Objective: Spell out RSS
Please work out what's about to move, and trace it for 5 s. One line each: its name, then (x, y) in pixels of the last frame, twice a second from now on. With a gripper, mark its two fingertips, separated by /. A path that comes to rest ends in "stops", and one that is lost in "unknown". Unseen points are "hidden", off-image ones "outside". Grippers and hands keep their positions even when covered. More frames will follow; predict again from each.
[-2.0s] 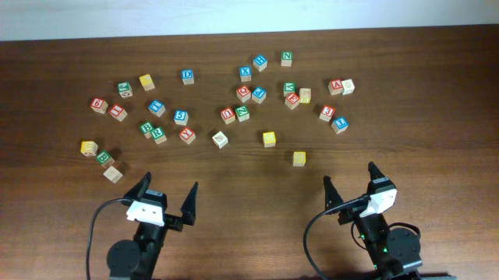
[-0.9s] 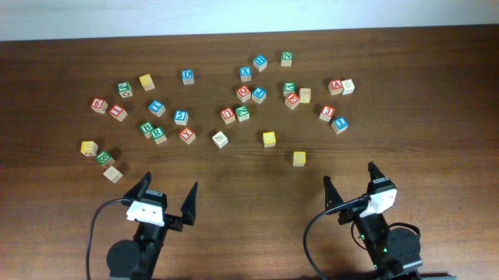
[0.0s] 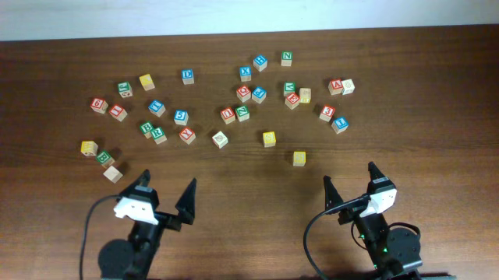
left gripper: (147, 170)/(195, 179) (123, 107)/(170, 109) (130, 115)/(171, 117) (137, 123)/(172, 124) (143, 131)/(173, 132) (144, 130)/(173, 131) (145, 128)/(173, 130) (168, 136)/(191, 138) (204, 149)/(221, 153) (220, 166)/(234, 170) (207, 174)/(222, 179)

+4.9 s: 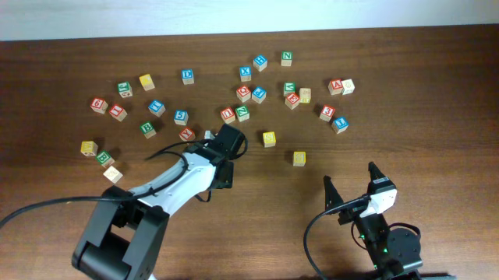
left gripper: (207, 174)/(222, 179) (203, 175)/(221, 180) (187, 148)/(226, 156) (223, 129)/(258, 136) (244, 126)/(275, 133) (255, 134)/(282, 141) (260, 138)/(280, 144) (257, 142)/(271, 148) (232, 171)/(246, 177) (227, 177)/(241, 183) (224, 174)/(238, 180)

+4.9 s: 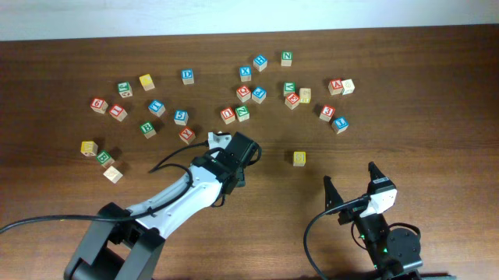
left gripper: (225, 173)/(239, 180) (222, 176)/(238, 182) (222, 176)/(238, 182) (221, 174)/(239, 182) (219, 174)/(239, 182) (218, 174)/(239, 183) (217, 174)/(239, 183) (211, 167)/(238, 178) (220, 177)/(243, 189) (219, 176)/(240, 187) (218, 177)/(239, 189)

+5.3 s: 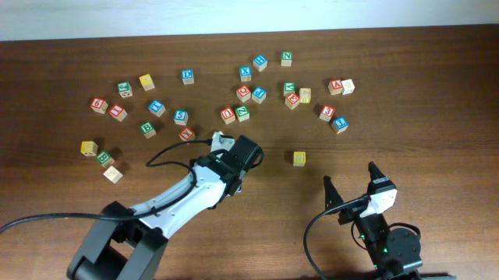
left gripper: (218, 177)/(239, 190) (212, 173)/(234, 186) (199, 163)/(232, 173) (138, 166)/(186, 169) (140, 169)/(189, 174) (141, 171)/(190, 176) (140, 172)/(190, 176) (140, 173)/(189, 178) (136, 190)/(186, 195) (133, 204)/(182, 208) (133, 204)/(182, 208)
right gripper: (326, 177)/(371, 163) (326, 177)/(371, 163) (325, 178)/(367, 164) (312, 180)/(341, 169) (287, 156)/(319, 149) (271, 152)/(297, 146) (257, 154)/(275, 150) (237, 163)/(252, 160) (226, 171)/(240, 168) (223, 175)/(242, 171) (221, 174)/(243, 170)

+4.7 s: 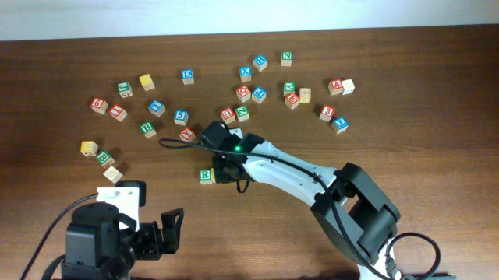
left gripper: (133, 204)/(182, 208) (133, 204)/(182, 208) (133, 204)/(182, 208) (119, 193)/(169, 189) (123, 184)/(172, 183) stops
right gripper: (221, 177)/(243, 172) (221, 172)/(243, 168) (222, 168)/(243, 164) (248, 137)/(267, 135) (235, 171)/(246, 169) (232, 173)/(243, 170) (229, 175)/(240, 173) (266, 166)/(290, 163) (324, 183)/(366, 179) (351, 192)/(399, 185) (356, 182)/(405, 172)

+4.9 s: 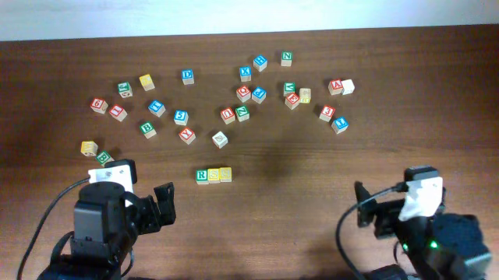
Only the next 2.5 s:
left gripper: (123, 184)/(172, 183) (123, 184)/(172, 183) (123, 184)/(172, 183) (122, 183)/(171, 181) (119, 181)/(168, 176) (117, 180)/(165, 172)
right gripper: (358, 183)/(407, 173) (346, 180)/(395, 168) (335, 177)/(382, 164) (328, 176)/(375, 161) stops

